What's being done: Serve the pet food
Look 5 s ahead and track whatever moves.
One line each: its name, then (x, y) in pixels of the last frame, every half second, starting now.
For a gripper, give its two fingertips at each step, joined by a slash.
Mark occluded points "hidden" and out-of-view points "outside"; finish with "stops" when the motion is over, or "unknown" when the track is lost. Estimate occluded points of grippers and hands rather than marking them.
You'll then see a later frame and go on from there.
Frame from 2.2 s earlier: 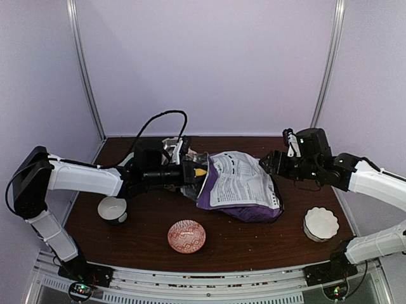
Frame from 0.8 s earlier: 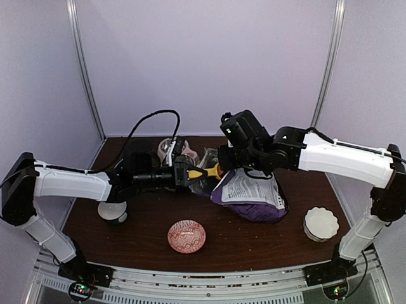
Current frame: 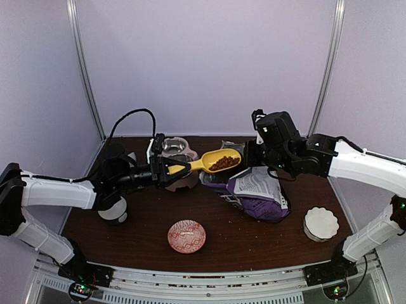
yellow plastic scoop: (212, 162) (207, 157) (181, 143) (165, 146) (157, 149) (158, 151) (158, 156) (157, 159) (176, 161) (189, 182) (203, 197)
purple puppy food bag: (248, 186) (248, 185) (247, 183) (247, 183) (247, 183) (247, 183) (247, 183) (247, 183) (245, 186) (243, 191) (240, 194)
robot's left gripper: (189, 169)/(190, 167) (184, 167)/(184, 165) (157, 152)/(157, 149) (141, 155)/(142, 152) (142, 155)/(144, 153) (143, 153)/(146, 152) (147, 155)/(151, 155) (146, 157)/(150, 159) (150, 133)/(152, 135) (169, 183)/(172, 184) (193, 197)/(197, 197)
robot's right gripper: (246, 149)/(247, 149) (248, 148)/(249, 148) (249, 148)/(250, 148) (248, 148)/(249, 148) (248, 148)/(248, 148) (247, 149)/(248, 149) (247, 149)/(248, 149) (246, 149)/(247, 149) (240, 150)/(240, 150) (224, 160)/(224, 160) (211, 168)/(212, 168)

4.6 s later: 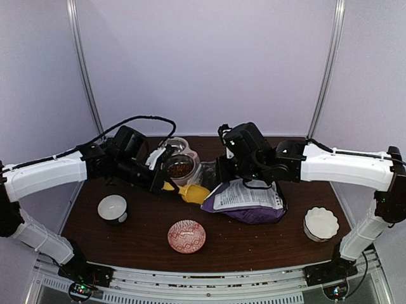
yellow plastic scoop: (190, 193) (208, 199) (208, 198) (208, 198) hidden (223, 184) (228, 175) (227, 173) (226, 172) (226, 172) (225, 169)
purple puppy food bag: (242, 193) (240, 194) (232, 195) (232, 195) (230, 193) (234, 190) (238, 187) (239, 187) (241, 187) (242, 188) (246, 187)
robot's left gripper: (173, 189)/(177, 190) (195, 198)/(199, 198) (192, 197)/(196, 197) (192, 197)/(196, 197) (207, 195)/(210, 194) (214, 184)/(216, 183) (214, 174)/(216, 173) (212, 174)/(214, 172) (211, 174)/(213, 173) (210, 177)/(212, 175) (205, 171)/(206, 169)
robot's right gripper: (218, 166)/(219, 165) (212, 168)/(212, 168) (238, 160)/(261, 160) (265, 189)/(279, 193) (262, 194)/(268, 196) (260, 192)/(275, 197) (249, 167)/(268, 171) (227, 167)/(248, 165) (210, 167)/(232, 163) (221, 164)/(228, 163) (240, 155)/(241, 155)

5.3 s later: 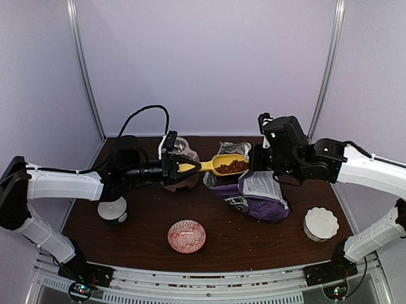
yellow plastic scoop: (221, 165) (217, 157) (210, 148) (191, 145) (163, 150) (157, 147) (153, 139) (153, 136) (153, 136) (154, 139) (155, 139)
robot's left gripper: (199, 168)/(200, 166) (186, 157)/(185, 155) (185, 155)/(183, 153) (165, 153)/(165, 150) (144, 157)/(145, 155) (140, 153)/(141, 150) (139, 146)/(141, 143) (139, 136)/(141, 134) (143, 139)/(146, 137) (143, 138)/(146, 137) (147, 140)/(151, 140)

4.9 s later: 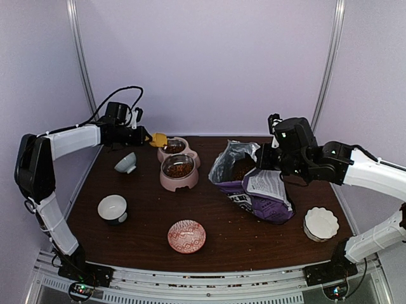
yellow plastic scoop: (156, 140) (153, 138) (147, 148) (140, 171) (145, 174) (146, 182) stops
purple puppy food bag: (252, 184) (252, 184) (252, 184) (252, 184) (252, 184) (252, 184) (250, 189) (246, 198) (242, 200) (240, 198) (238, 196)
robot's left gripper: (147, 140)/(151, 139) (148, 139)/(152, 139) (133, 146)/(137, 146) (133, 174)/(136, 173) (135, 182)/(144, 177) (125, 181)/(143, 173) (110, 150)/(130, 146) (167, 146)/(172, 166) (201, 168)/(203, 197) (219, 181)/(220, 191) (212, 174)/(213, 174)
robot's right gripper: (257, 153)/(258, 153) (257, 153)/(258, 153) (258, 153)/(259, 153) (258, 153)/(259, 153) (258, 153)/(258, 153) (256, 154)/(257, 154) (242, 166)/(243, 166) (247, 168)/(247, 168) (232, 161)/(232, 161) (234, 156)/(238, 155) (267, 172)/(274, 162)

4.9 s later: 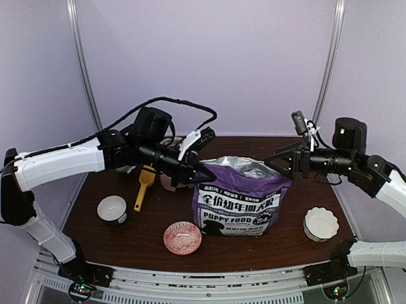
red patterned dish: (183, 238) (183, 238) (182, 238) (176, 244) stops
robot's left gripper: (214, 178)/(214, 178) (212, 172)/(212, 173) (212, 169)/(212, 169) (213, 170)/(213, 170) (210, 168)/(210, 168) (209, 168)/(209, 168) (205, 159)/(204, 165) (203, 165)/(203, 165) (203, 165)/(203, 166) (203, 165)/(203, 166) (208, 161)/(207, 165)
robot's right gripper: (265, 161)/(273, 153) (262, 189)/(268, 176) (261, 181)/(262, 181) (271, 175)/(287, 167) (260, 143)/(275, 137) (220, 174)/(229, 155) (230, 166)/(231, 165) (230, 169)/(231, 167) (217, 169)/(219, 162) (212, 168)/(212, 167) (211, 168)/(212, 168)

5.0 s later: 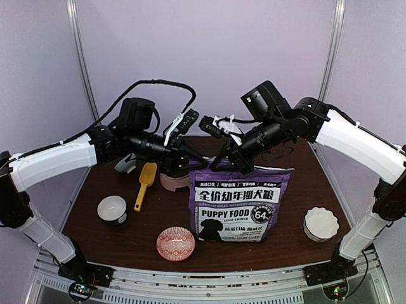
robot's left gripper: (208, 161)/(207, 165) (209, 166)/(209, 166) (209, 166)/(209, 167) (202, 170)/(202, 170) stops
robot's right gripper: (211, 168)/(212, 168) (212, 169)/(212, 168) (212, 168)/(212, 167) (212, 169)/(213, 166) (211, 167)/(211, 167) (209, 170)/(209, 168) (213, 169)/(214, 165) (221, 169)/(221, 168) (229, 170)/(230, 165) (233, 168)/(234, 168) (237, 170)/(239, 165)

